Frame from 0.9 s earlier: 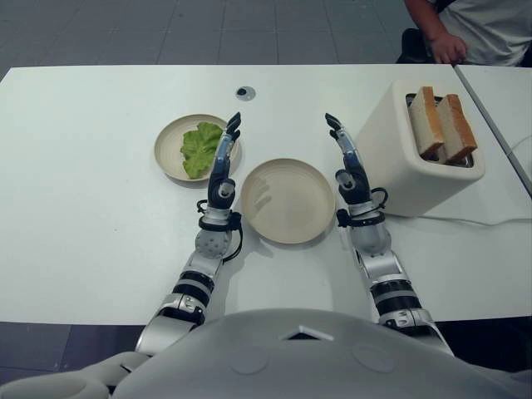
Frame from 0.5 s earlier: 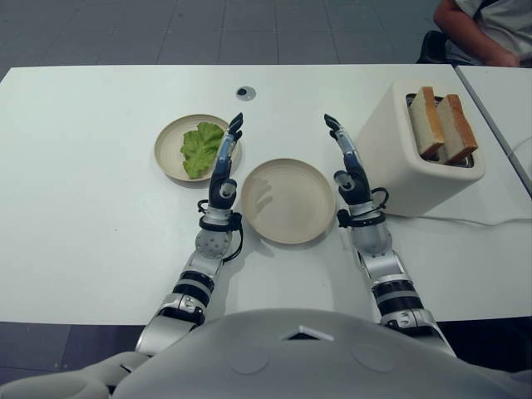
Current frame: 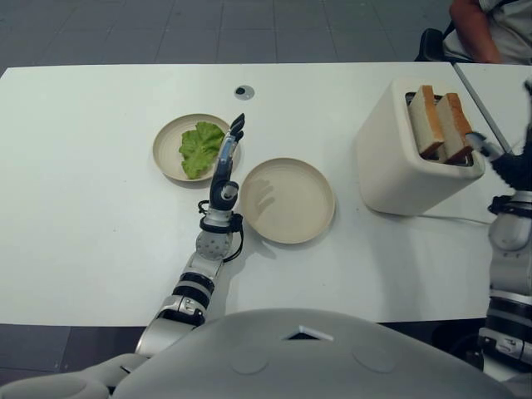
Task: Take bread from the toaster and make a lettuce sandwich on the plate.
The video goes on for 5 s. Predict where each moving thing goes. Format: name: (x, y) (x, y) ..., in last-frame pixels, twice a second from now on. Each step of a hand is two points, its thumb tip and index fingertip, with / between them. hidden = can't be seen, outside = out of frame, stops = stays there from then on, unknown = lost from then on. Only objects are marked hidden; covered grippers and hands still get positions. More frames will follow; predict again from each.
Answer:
slice of bread: (453, 131) (486, 89) (448, 104) (363, 157) (278, 210) (278, 210) (278, 210) (284, 213) stops
slice of bread: (426, 124) (426, 124) (427, 123) (428, 122) (429, 121) (429, 121) (429, 121) (429, 121) (434, 113) (364, 155) (292, 200)
green lettuce leaf: (201, 149) (201, 149) (201, 148) (202, 147) (202, 146) (241, 166) (279, 185) (285, 203) (287, 214) (284, 219) (280, 221)
large beige plate: (288, 200) (288, 200) (286, 203) (283, 208) (280, 213) (281, 213) (282, 213) (287, 212) stops
left robot hand: (233, 187)/(243, 114) (233, 189)/(243, 115) (229, 184)/(232, 117) (223, 173)/(215, 119) (217, 163)/(198, 121) (243, 177)/(233, 145) (268, 192)/(268, 169) (268, 209)/(271, 190) (279, 227)/(283, 178) (271, 239)/(279, 166) (263, 244)/(274, 164)
right robot hand: (467, 136)/(527, 82) (502, 118)/(528, 88) (466, 132)/(479, 113) (383, 168)/(396, 152) (301, 203)/(313, 191) (331, 182)/(343, 136) (361, 161)/(373, 82) (428, 134)/(468, 69) (437, 125)/(464, 99) (371, 153)/(389, 140) (309, 181)/(323, 173)

